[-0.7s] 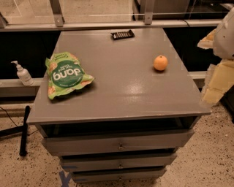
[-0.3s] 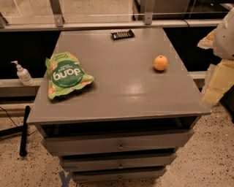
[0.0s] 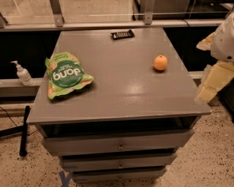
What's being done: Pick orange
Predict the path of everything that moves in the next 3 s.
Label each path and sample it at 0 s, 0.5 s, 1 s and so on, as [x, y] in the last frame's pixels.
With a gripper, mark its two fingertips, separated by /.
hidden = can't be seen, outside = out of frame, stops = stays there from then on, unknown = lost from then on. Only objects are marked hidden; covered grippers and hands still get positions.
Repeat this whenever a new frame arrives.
robot gripper: [200, 101]/[198, 46] [189, 91]/[197, 47] [178, 83]/[192, 49] [167, 82]/[182, 51] [155, 80]/[171, 53] [151, 75]/[163, 55] [151, 66]/[158, 56]

